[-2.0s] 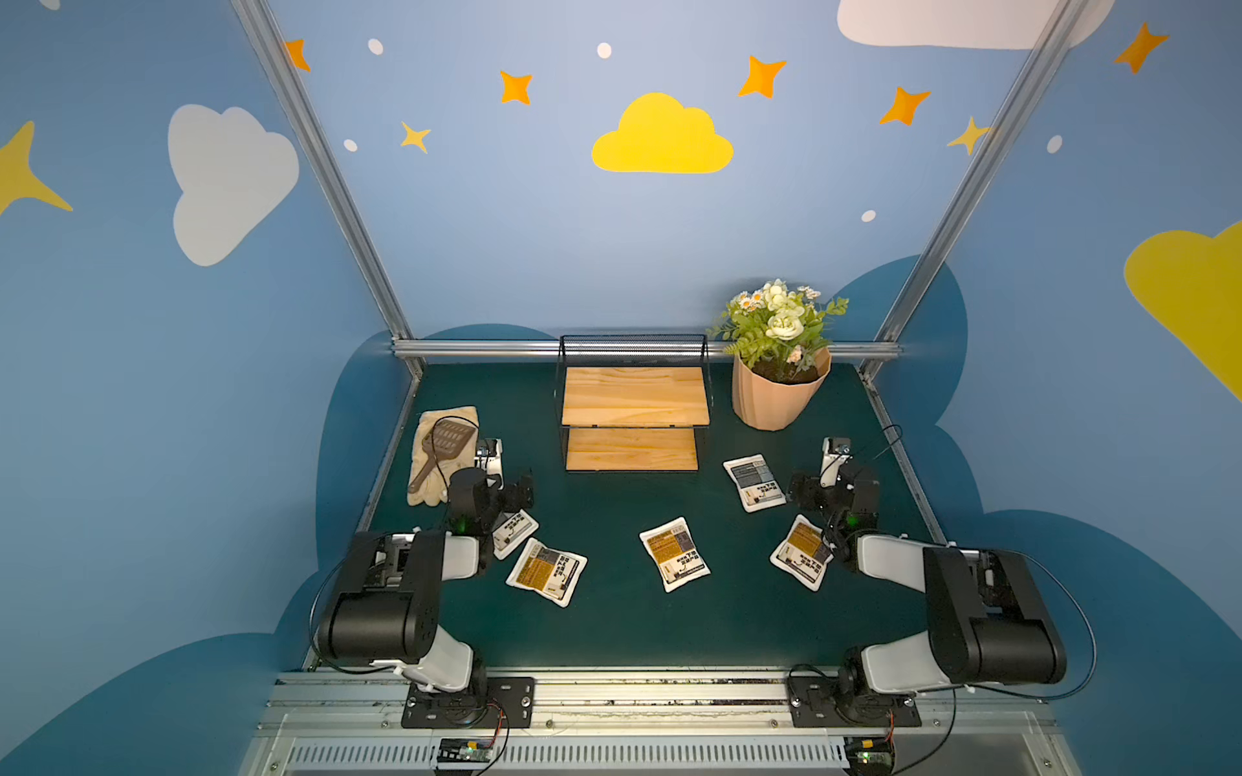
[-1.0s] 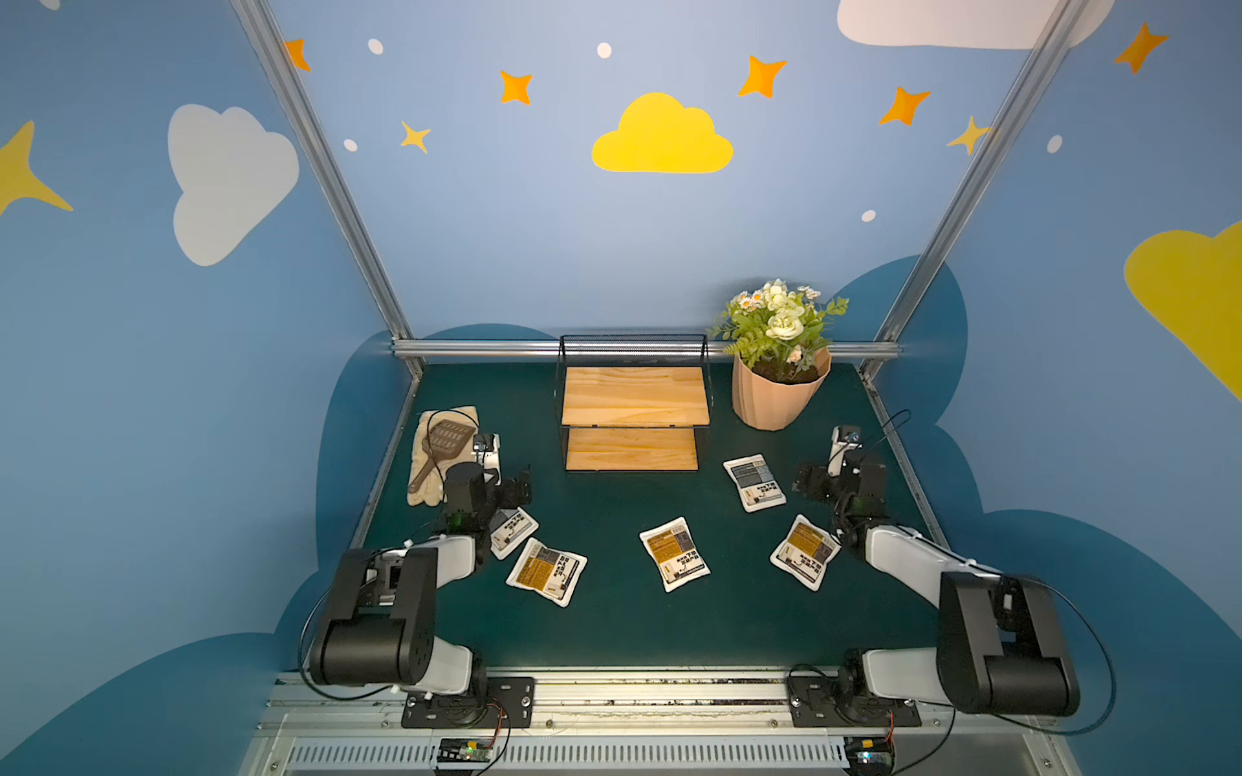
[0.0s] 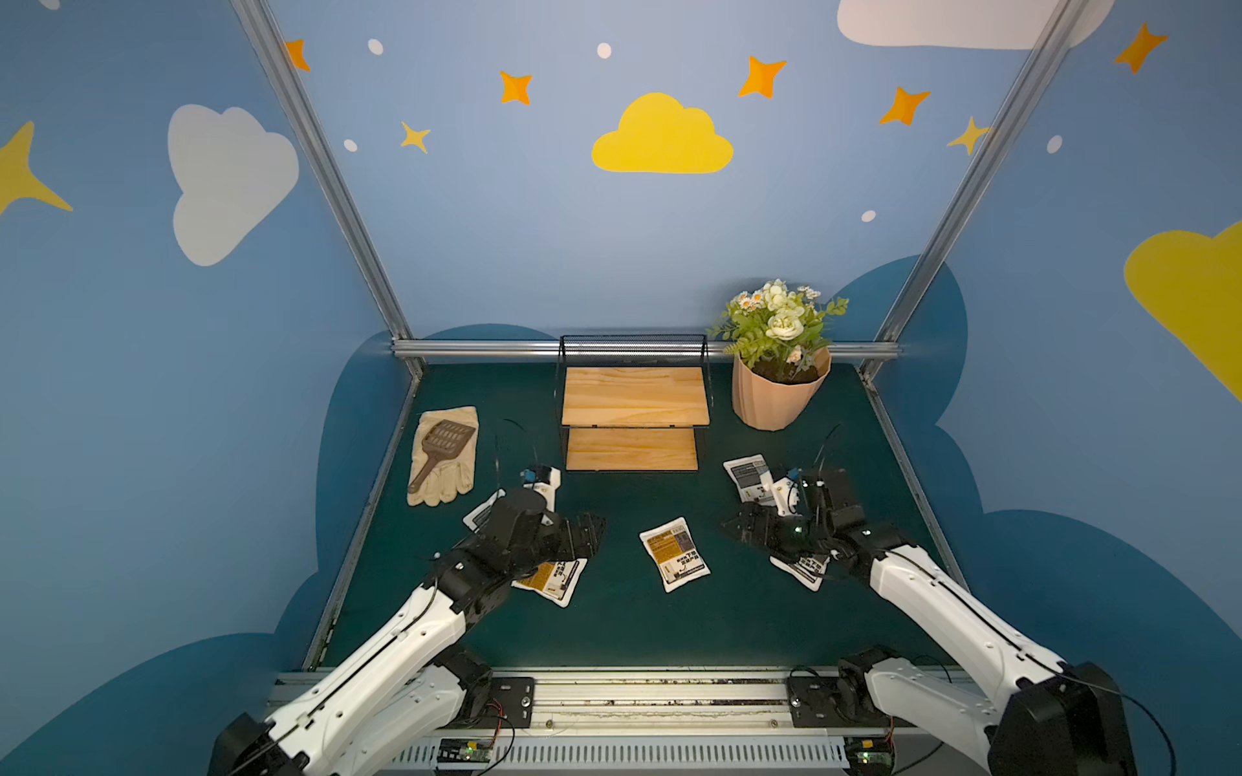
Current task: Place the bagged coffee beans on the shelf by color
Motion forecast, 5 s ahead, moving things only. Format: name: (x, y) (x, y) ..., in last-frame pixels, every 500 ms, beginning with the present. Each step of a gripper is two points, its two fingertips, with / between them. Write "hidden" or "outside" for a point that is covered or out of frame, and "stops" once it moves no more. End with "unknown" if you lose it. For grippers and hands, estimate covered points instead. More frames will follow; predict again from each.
yellow-label coffee bag: (673, 553) (673, 553) (673, 553) (677, 553) (676, 553) (677, 551) (685, 537) (681, 514) (662, 468) (626, 386) (590, 388)
left gripper: (602, 518)/(598, 551) (668, 533)/(664, 563) (691, 526)/(685, 555) (686, 526)/(680, 553) (685, 527)/(679, 553) (666, 512)/(664, 540) (623, 487)/(627, 520) (571, 464)/(580, 495) (538, 429)/(551, 454) (526, 419)/(539, 447) (524, 425)/(538, 452)
right gripper: (730, 514)/(734, 537) (708, 557)/(728, 582) (706, 557)/(726, 582) (692, 557)/(708, 571) (694, 563)/(700, 568) (699, 561)/(703, 565) (702, 541)/(706, 547) (697, 518)/(701, 524) (679, 471)/(683, 477) (640, 390)/(644, 396) (605, 396)/(609, 402)

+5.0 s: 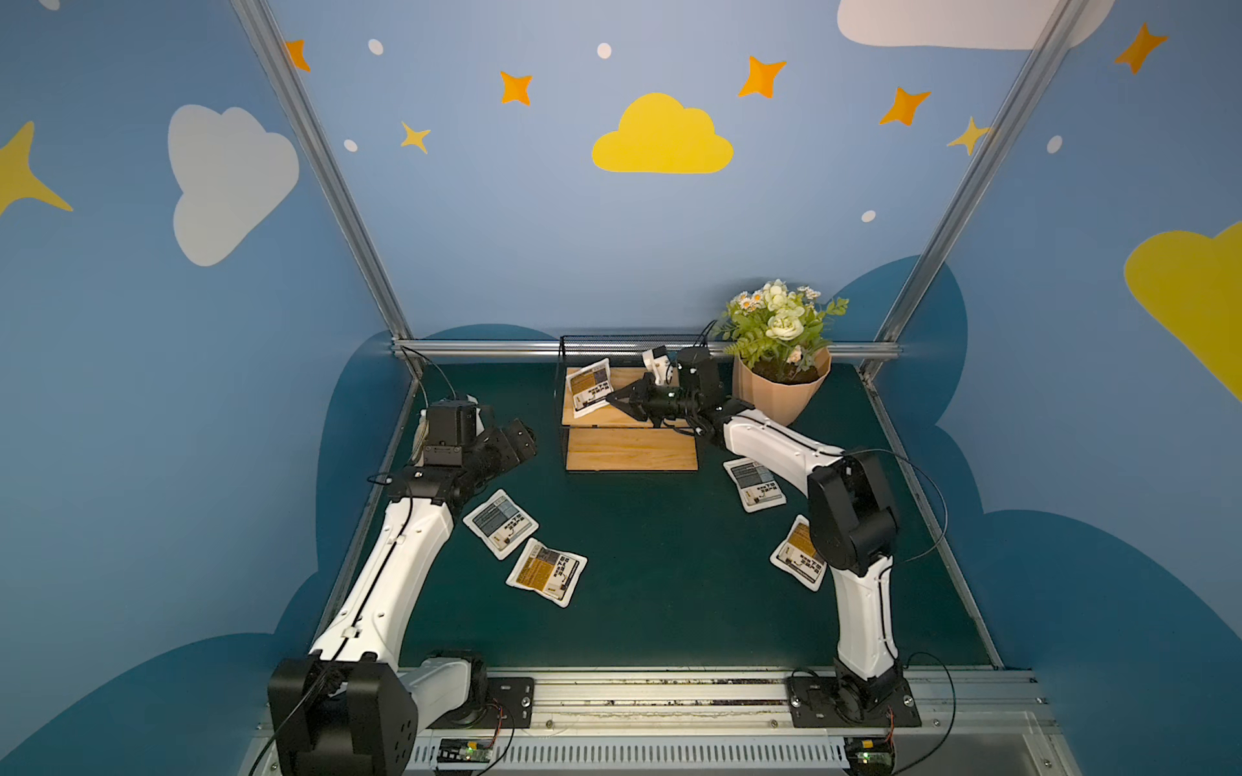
yellow-label coffee bag: (547, 570) (547, 570) (547, 570) (547, 570) (547, 570) (547, 570) (547, 570) (547, 570) (547, 570) (566, 578) (571, 579)
left gripper: (524, 425)/(538, 452) (526, 431)/(540, 458) (526, 431)/(540, 458) (524, 431)/(539, 458) (522, 434)/(536, 461) (519, 459)/(532, 488) (524, 500)/(539, 525) (546, 539)/(558, 562) (551, 541)/(562, 566) (577, 532)/(587, 555) (577, 541)/(586, 567)
right gripper: (605, 396)/(609, 402) (605, 400)/(607, 405) (602, 400)/(605, 405) (592, 395)/(607, 414) (594, 391)/(615, 418) (603, 424)/(633, 450) (623, 465)/(642, 490) (618, 513)/(630, 536) (635, 527)/(643, 550) (652, 531)/(663, 551) (664, 537)/(679, 555)

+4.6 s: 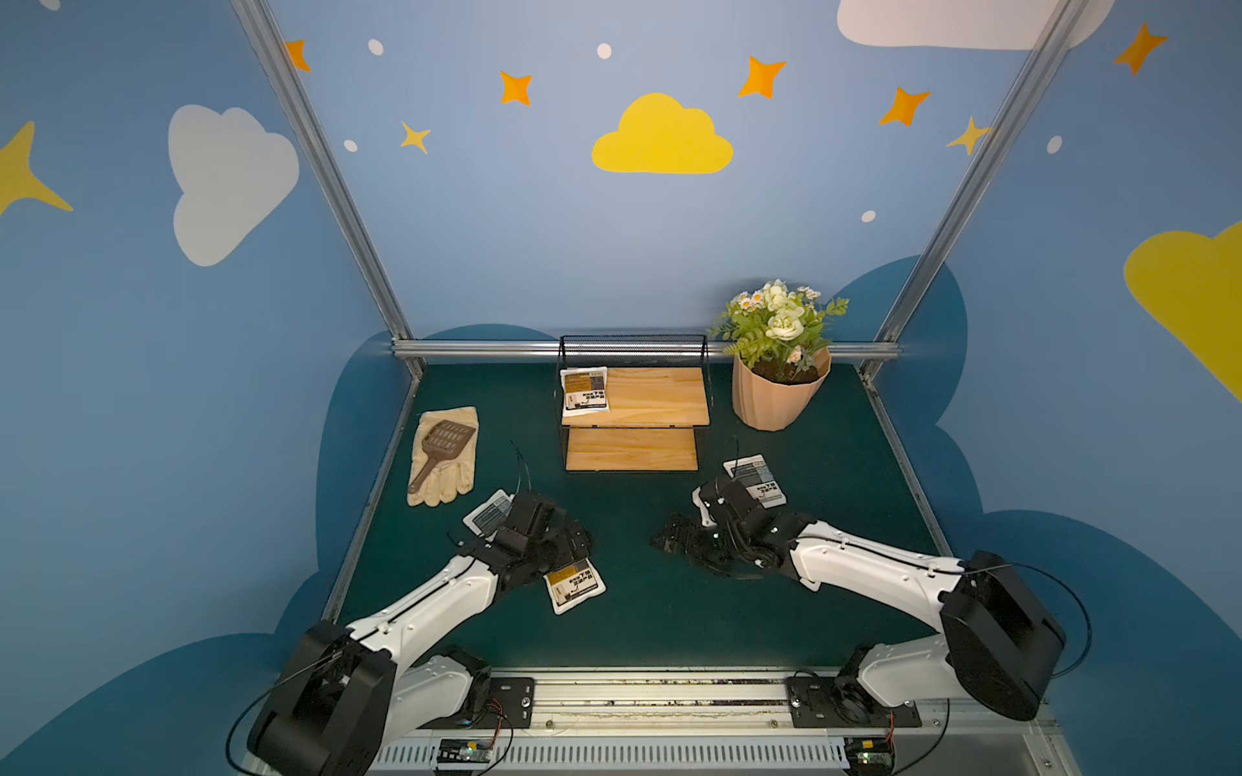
yellow-label coffee bag: (571, 580) (571, 579) (572, 578) (574, 578) hidden hidden (619, 545) stops
left gripper: (582, 530)/(592, 553) (576, 543)/(585, 571) (569, 557)/(577, 588) (574, 565)/(580, 596) (627, 553)/(629, 582) (656, 537)/(662, 572) (600, 528)/(607, 557) (620, 520)/(629, 544) (625, 516)/(633, 539) (623, 509)/(631, 531) (618, 505)/(626, 528)
right gripper: (656, 532)/(668, 551) (666, 538)/(682, 557) (675, 544)/(697, 562) (683, 543)/(708, 565) (701, 530)/(726, 555) (706, 530)/(734, 555) (695, 524)/(722, 551) (672, 513)/(697, 540) (657, 512)/(682, 535) (646, 517)/(666, 534) (635, 524)/(646, 532)

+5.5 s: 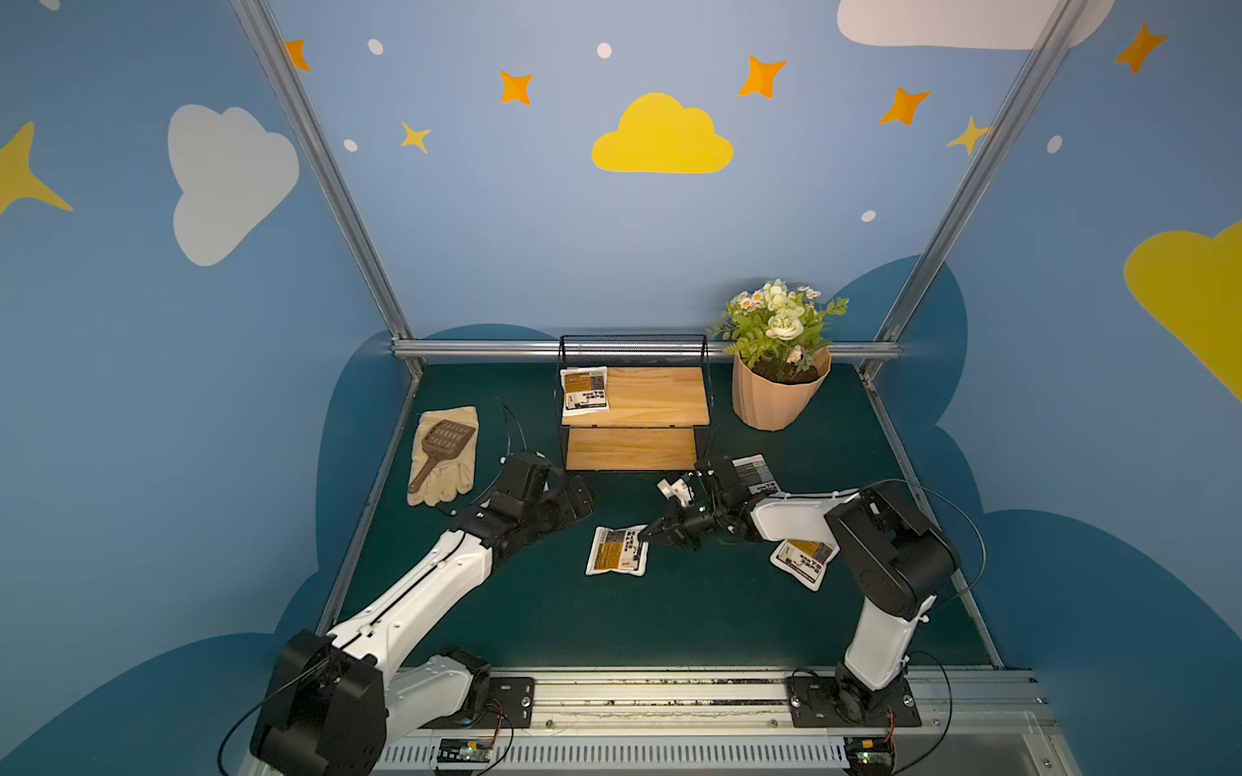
yellow-label coffee bag: (617, 549) (621, 520) (635, 464) (650, 390) (639, 382) (632, 381) stops
left gripper: (584, 485)/(596, 510) (547, 479)/(563, 506) (547, 429)/(565, 458) (569, 394)/(580, 415) (566, 391)/(577, 411) (565, 390)/(574, 410) (565, 392)/(574, 411) (562, 393)/(573, 414) (560, 402)/(572, 423) (567, 426)/(579, 446) (599, 465)/(608, 490)
right gripper: (639, 533)/(642, 537) (646, 506)/(650, 512) (660, 458)/(664, 464) (670, 396)/(671, 402) (653, 391)/(655, 397) (642, 391)/(644, 397) (637, 394)/(639, 400) (640, 382)/(633, 396) (641, 390)/(628, 406) (671, 427)/(655, 445) (756, 478)/(741, 500)

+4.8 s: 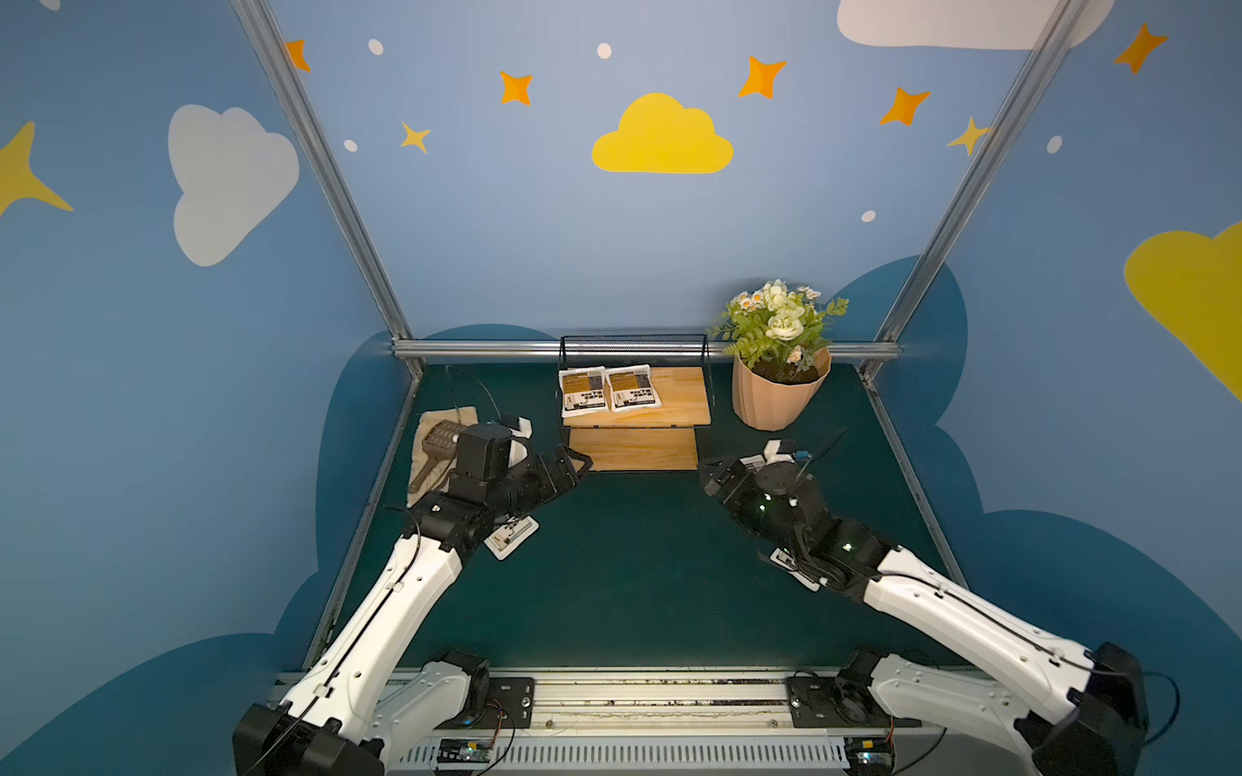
yellow-label coffee bag: (805, 551) (805, 551) (805, 551) (804, 552) (781, 538) (746, 526) hidden (708, 508) (708, 508) (706, 508) (700, 519)
left gripper: (580, 450)/(592, 469) (627, 487)/(633, 520) (635, 493)/(639, 527) (640, 497)/(642, 532) (640, 497)/(642, 532) (635, 500)/(639, 533) (630, 501)/(634, 535) stops
right gripper: (716, 462)/(702, 483) (815, 502)/(800, 526) (820, 512)/(826, 552) (814, 514)/(837, 566) (778, 501)/(802, 549) (735, 501)/(745, 534) (684, 507)/(682, 536) (709, 510)/(722, 540) (729, 516)/(750, 548) (728, 514)/(746, 536) (725, 511)/(736, 524)

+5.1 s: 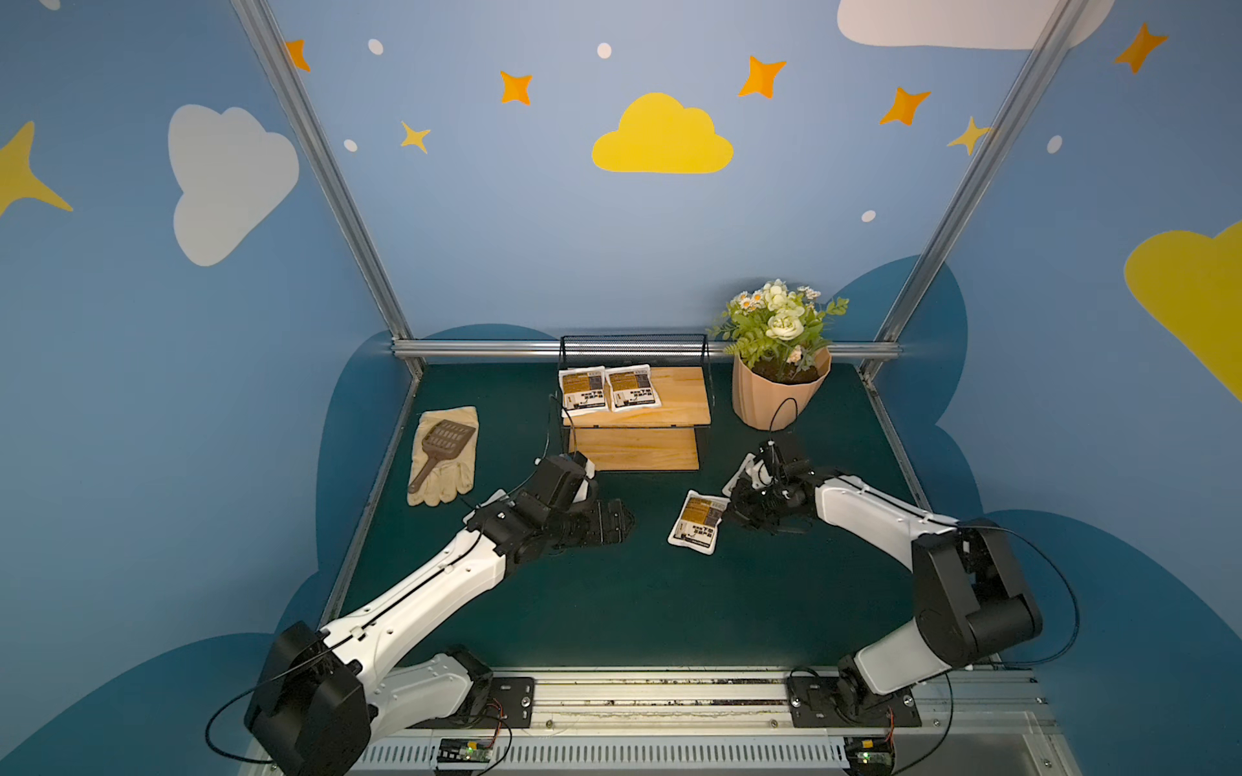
yellow-label coffee bag: (699, 522) (665, 532) (662, 533) (662, 533) (662, 533) (662, 531) (662, 528) (665, 527) (673, 525) (681, 522) (681, 450)
left gripper: (625, 502)/(629, 537) (622, 510)/(625, 546) (627, 504)/(627, 539) (635, 503)/(634, 536) (643, 501)/(642, 533) (648, 501)/(646, 532) (648, 501)/(646, 532) (646, 497)/(644, 528) (626, 471)/(628, 504) (606, 444)/(611, 479) (607, 421)/(613, 454)
right gripper: (724, 510)/(734, 522) (680, 518)/(689, 526) (671, 516)/(691, 528) (668, 522)/(677, 535) (666, 528)/(664, 543) (662, 532)/(654, 546) (662, 547)/(654, 551) (665, 548)/(659, 552) (676, 543)/(670, 547) (687, 537)/(681, 541) (685, 466)/(679, 472)

